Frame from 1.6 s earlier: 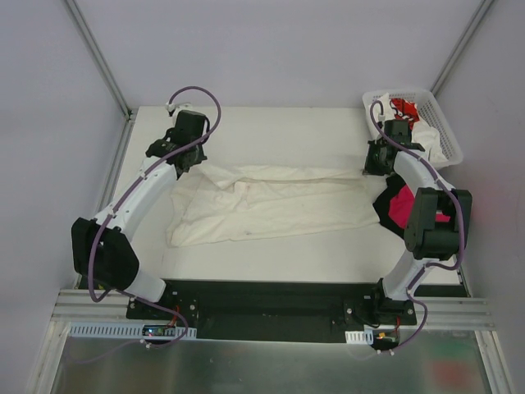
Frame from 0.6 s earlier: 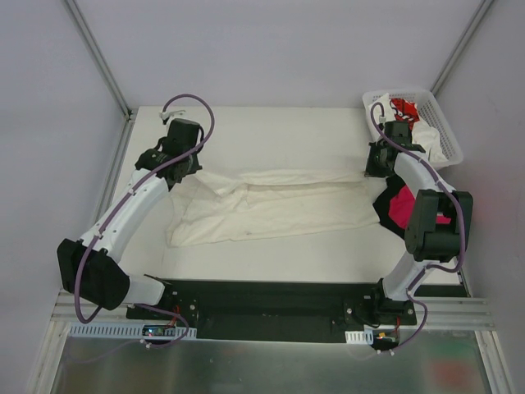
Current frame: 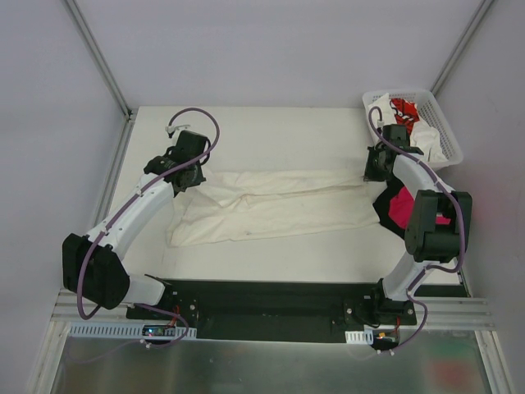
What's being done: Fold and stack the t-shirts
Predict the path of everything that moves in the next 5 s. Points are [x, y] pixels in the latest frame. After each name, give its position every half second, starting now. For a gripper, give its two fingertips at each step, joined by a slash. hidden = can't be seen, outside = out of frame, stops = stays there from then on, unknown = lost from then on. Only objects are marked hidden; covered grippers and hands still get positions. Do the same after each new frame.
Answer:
robot's left gripper: [192, 179]/[192, 178] [192, 178]/[192, 178] [190, 179]/[190, 178] [188, 179]/[188, 179] [189, 180]/[189, 180] [190, 192]/[190, 191] [191, 191]/[191, 191] [191, 191]/[192, 191] [191, 191]/[192, 191] [191, 190]/[192, 190] [183, 211]/[203, 204]
robot's right gripper: [366, 179]/[366, 179] [366, 180]/[366, 180] [366, 186]/[366, 186] [367, 189]/[367, 189] [367, 190]/[367, 190] [368, 191]/[368, 191] [365, 193]/[366, 194] [375, 192]/[380, 192] [367, 166]/[373, 167] [281, 190]/[287, 189] [296, 179]/[302, 178]

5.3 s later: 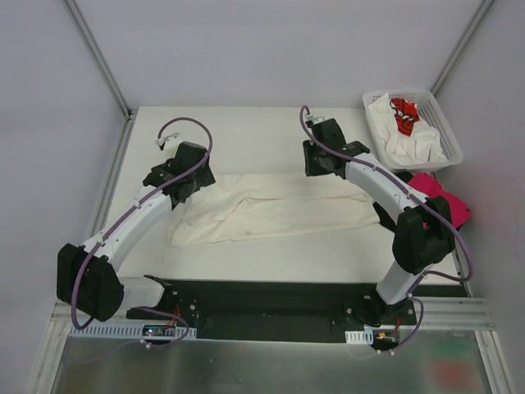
robot's left gripper: [176, 189]/[204, 179] [188, 159]/[202, 155] [191, 148]/[208, 143] [183, 158]/[200, 152] [189, 172]/[197, 169] [192, 171]/[194, 170] [185, 169]/[187, 168] [181, 171]/[183, 170] [169, 185]/[190, 173] [168, 178]/[191, 164] [193, 166]/[214, 154]
robot's right gripper: [307, 172]/[313, 171] [322, 182]/[327, 181] [333, 182]/[338, 182] [336, 182]/[340, 182] [340, 179]/[343, 179] [342, 180]/[345, 180] [332, 171]/[336, 172] [339, 160]/[343, 161] [347, 154]/[352, 155] stops

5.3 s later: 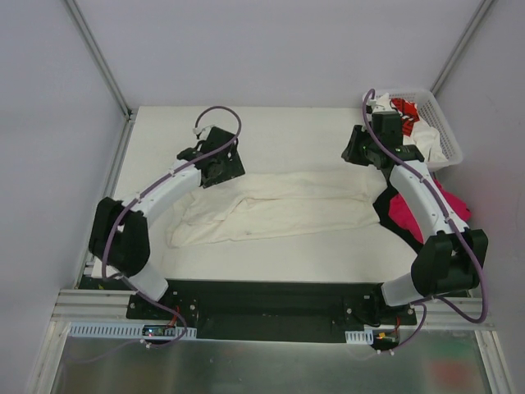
robot's left gripper: [215, 180]/[237, 172] [202, 193]/[224, 187] [204, 189]/[227, 197] [231, 201]/[239, 213] [225, 216]/[231, 226] [226, 214]/[231, 223] [221, 204]/[227, 212] [222, 202]/[227, 210] [223, 204]/[228, 211] [227, 204]/[232, 212] [229, 205]/[234, 213]

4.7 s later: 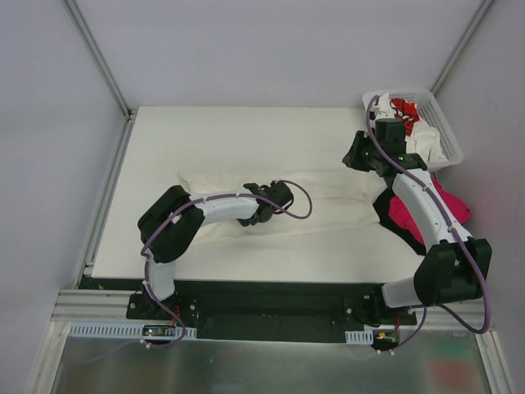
robot's left gripper: [229, 204]/[234, 213] [228, 205]/[233, 213] [222, 204]/[227, 212] [223, 203]/[228, 210] [223, 201]/[227, 207] [224, 202]/[225, 203] [232, 191]/[233, 192] [234, 204]/[238, 209] [226, 207]/[241, 227] [209, 175]/[233, 185] [177, 177]/[198, 169]

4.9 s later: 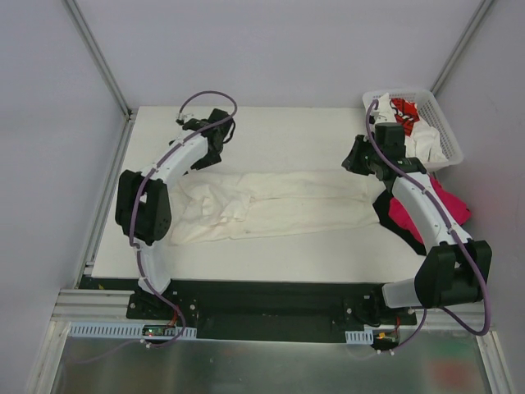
robot's left gripper: [180, 172]/[202, 165] [183, 195]/[201, 183] [179, 198]/[196, 185] [188, 215]/[204, 207] [197, 220]/[211, 216] [201, 221]/[215, 218] [201, 225]/[214, 221] [200, 224]/[214, 219] [203, 224]/[215, 219] [207, 222]/[216, 219] [209, 223]/[211, 222]

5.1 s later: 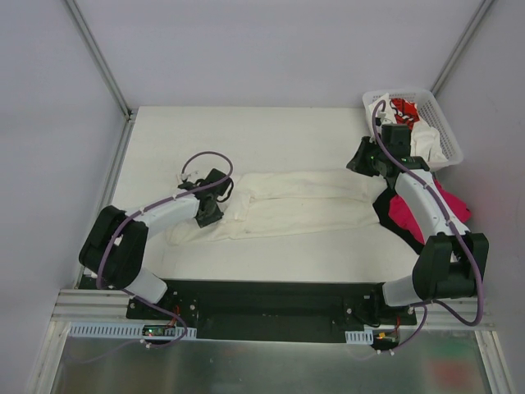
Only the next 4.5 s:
robot's left gripper: [207, 222]/[212, 220] [198, 230]/[203, 228] [200, 229]/[205, 226] [197, 223]/[202, 220] [197, 222]/[201, 220] [200, 220]/[201, 220] [199, 199]/[200, 199] [191, 207]/[191, 207] [190, 224]/[190, 224] [197, 232]/[198, 231]

